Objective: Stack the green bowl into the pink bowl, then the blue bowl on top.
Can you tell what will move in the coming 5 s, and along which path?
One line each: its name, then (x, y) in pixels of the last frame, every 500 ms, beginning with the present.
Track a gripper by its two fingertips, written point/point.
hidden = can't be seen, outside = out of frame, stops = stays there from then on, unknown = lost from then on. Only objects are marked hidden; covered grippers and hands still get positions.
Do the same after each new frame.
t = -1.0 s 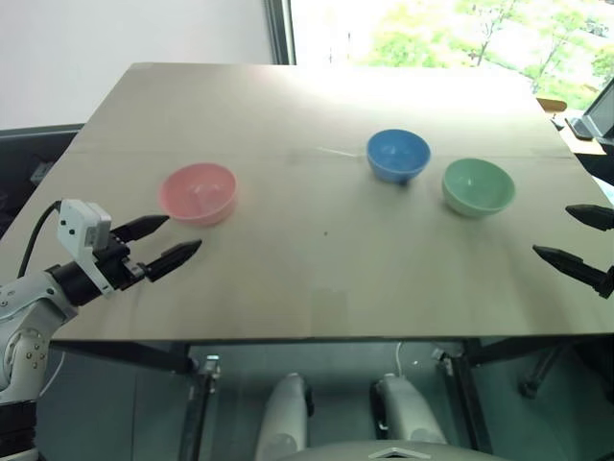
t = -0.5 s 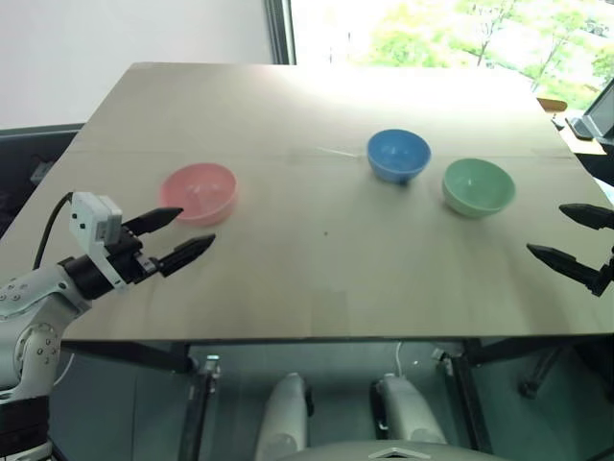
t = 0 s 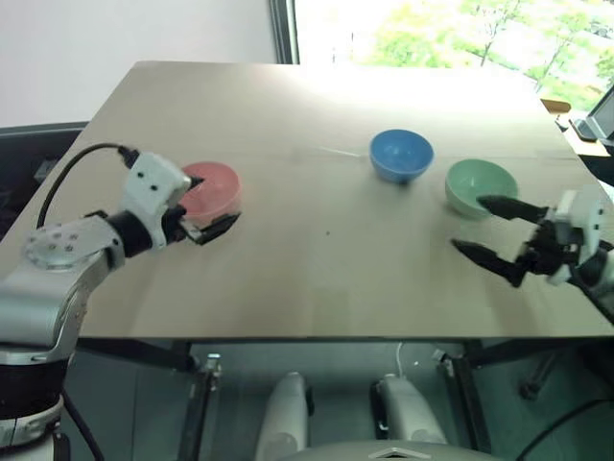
pink bowl: (201, 192) (203, 191) (203, 190) (270, 179) (352, 210) (353, 206) (353, 206) (353, 206) (353, 206) (353, 206) (347, 206)
green bowl: (482, 188) (483, 188) (484, 188) (486, 189) (482, 187) (483, 187) (487, 183) (469, 177) (366, 170) (354, 203) (346, 204)
left gripper: (204, 180)/(241, 213) (213, 184)/(241, 221) (218, 200)/(233, 219) (278, 199)/(288, 207) (343, 220)/(347, 256) (337, 194)/(342, 239) (310, 191)/(327, 237) (299, 196)/(321, 240) (284, 201)/(309, 241) (279, 199)/(306, 238) (273, 200)/(301, 239)
right gripper: (476, 199)/(450, 241) (447, 200)/(421, 243) (423, 201)/(398, 244) (429, 203)/(401, 245) (462, 214)/(426, 252) (485, 211)/(451, 245) (482, 176)/(460, 197) (452, 190)/(440, 200) (361, 190)/(347, 204) (373, 158)/(360, 202) (412, 148)/(398, 186)

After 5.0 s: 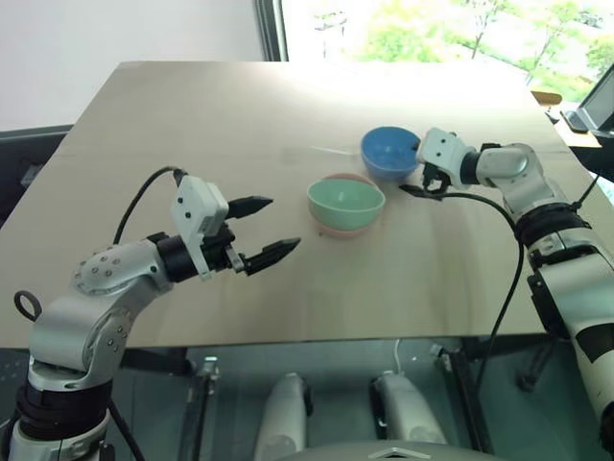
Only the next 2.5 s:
blue bowl: (392, 154) (402, 148) (393, 152) (345, 185) (354, 192) (353, 192)
left gripper: (273, 200)/(301, 239) (269, 206)/(299, 244) (271, 205)/(301, 243) (276, 206)/(306, 243) (273, 210)/(303, 247) (252, 210)/(284, 241)
right gripper: (412, 148)/(398, 186) (402, 164)/(395, 178) (388, 178)/(383, 185) (351, 208)/(348, 219) (353, 181)/(354, 227) (443, 197)/(420, 236)

